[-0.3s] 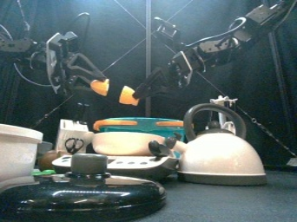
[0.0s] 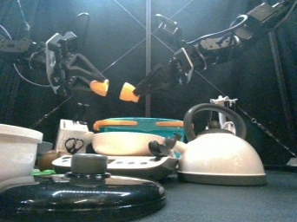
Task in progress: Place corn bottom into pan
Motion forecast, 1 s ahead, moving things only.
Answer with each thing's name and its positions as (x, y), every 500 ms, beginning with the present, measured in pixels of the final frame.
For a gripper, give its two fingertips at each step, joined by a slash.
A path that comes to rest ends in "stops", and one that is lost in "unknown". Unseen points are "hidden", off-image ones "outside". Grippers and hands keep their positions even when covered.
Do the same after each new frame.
tapered yellow corn half: (100, 88) (82, 97) (60, 103)
wide yellow corn half: (129, 93) (130, 98) (118, 119)
left gripper: (104, 81)/(98, 89) (85, 90)/(78, 98) (59, 96)/(57, 103)
right gripper: (134, 93)/(134, 95) (135, 97)/(133, 98) (125, 117)/(122, 118)

